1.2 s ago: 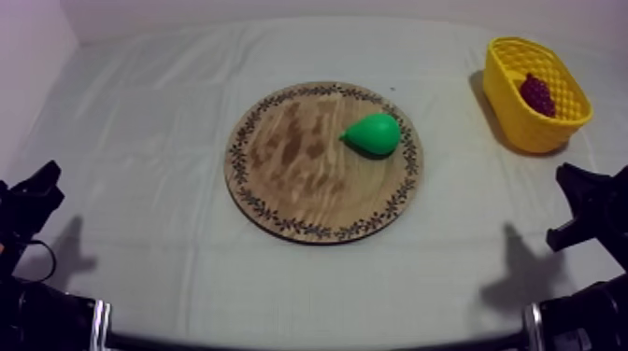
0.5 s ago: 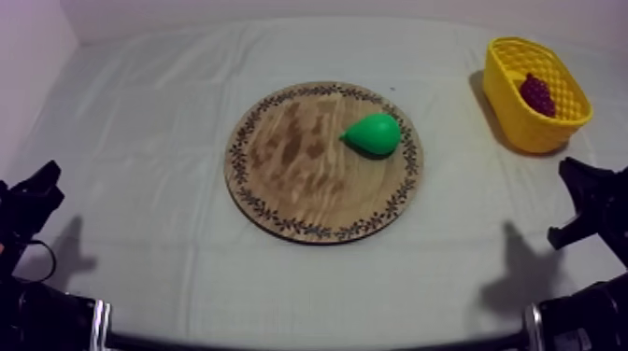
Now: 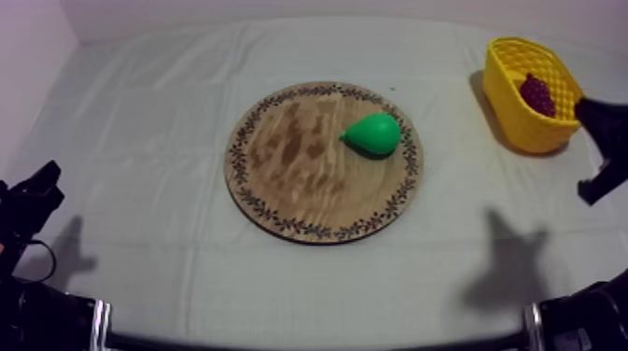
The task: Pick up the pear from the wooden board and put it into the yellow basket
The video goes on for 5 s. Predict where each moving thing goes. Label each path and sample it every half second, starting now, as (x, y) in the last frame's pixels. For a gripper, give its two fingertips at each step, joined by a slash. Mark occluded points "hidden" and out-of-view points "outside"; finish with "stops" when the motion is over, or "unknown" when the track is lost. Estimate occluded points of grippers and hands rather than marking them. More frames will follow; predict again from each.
green pear: (374, 134) (374, 134) (374, 134) (374, 134) (374, 134) (374, 134) (374, 134) (374, 134) (373, 134) (386, 98) (399, 62)
robot's right gripper: (582, 112)/(582, 111) outside outside (416, 28)/(416, 27) (404, 68)/(405, 65) (399, 86)/(411, 50) (393, 112)/(404, 64) (389, 145)/(397, 100) (381, 160)/(390, 121) (378, 135)/(388, 104) (428, 48)/(446, 19)

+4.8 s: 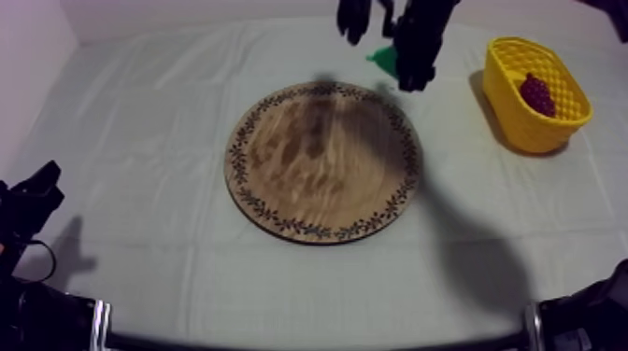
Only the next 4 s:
green pear: (399, 62) hidden (562, 39) (557, 74) (530, 104) stops
robot's right gripper: (400, 87)/(413, 56) (485, 11)/outside (540, 42)/(574, 38) (535, 83)/(569, 82) (522, 88)/(564, 85) (547, 68)/(591, 66) (563, 119)/(606, 110) (569, 171)/(588, 164) (573, 172)/(576, 171)

